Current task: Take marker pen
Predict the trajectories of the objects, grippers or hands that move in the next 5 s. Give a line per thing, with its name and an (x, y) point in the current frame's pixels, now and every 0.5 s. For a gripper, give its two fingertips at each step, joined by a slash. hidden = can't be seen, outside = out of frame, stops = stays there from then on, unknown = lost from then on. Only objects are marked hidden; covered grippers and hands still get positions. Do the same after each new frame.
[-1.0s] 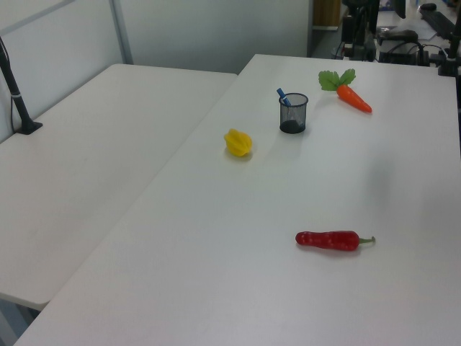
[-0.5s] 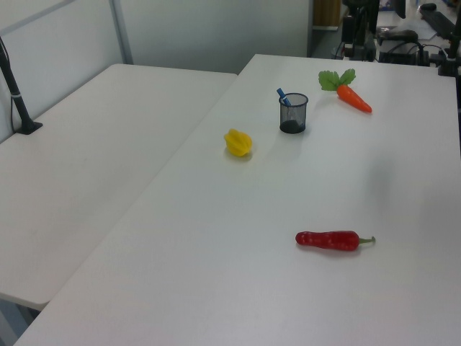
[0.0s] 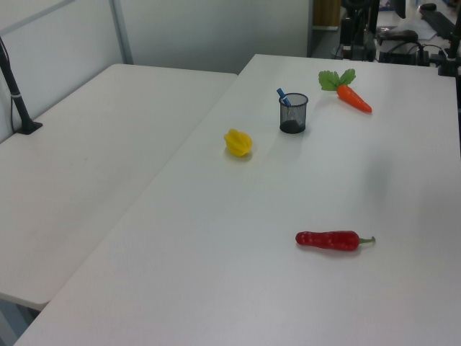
blue and white marker pen: (291, 107) (291, 107) (291, 107) (291, 107) (291, 107) (291, 107) (291, 107) (291, 107) (292, 107) (291, 98) (293, 66)
gripper: (357, 44)/(347, 57) (357, 42)/(347, 55) (340, 46)/(329, 59) (318, 58)/(304, 70) (304, 71)/(289, 83) (294, 80)/(279, 90) (287, 85)/(275, 94) (283, 89)/(278, 93) (282, 90)/(279, 93) (281, 81)/(278, 83) (284, 44)/(281, 46)

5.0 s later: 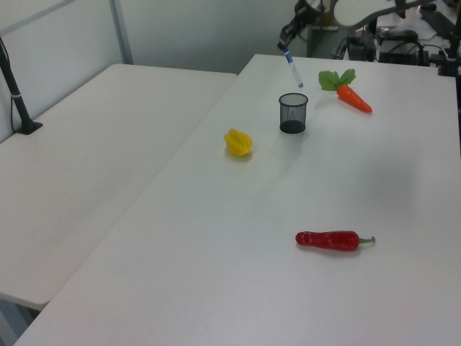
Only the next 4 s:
blue and white marker pen: (292, 66) (306, 75) (327, 99) (341, 117) (334, 142) (327, 168) stops
gripper: (284, 45)/(281, 47) (292, 53)/(289, 55) (308, 86)/(305, 88) (317, 104)/(315, 107) (311, 129)/(309, 133) (307, 141)/(305, 146) (309, 126)/(300, 143) (330, 81)/(321, 97) (354, 50)/(344, 65)

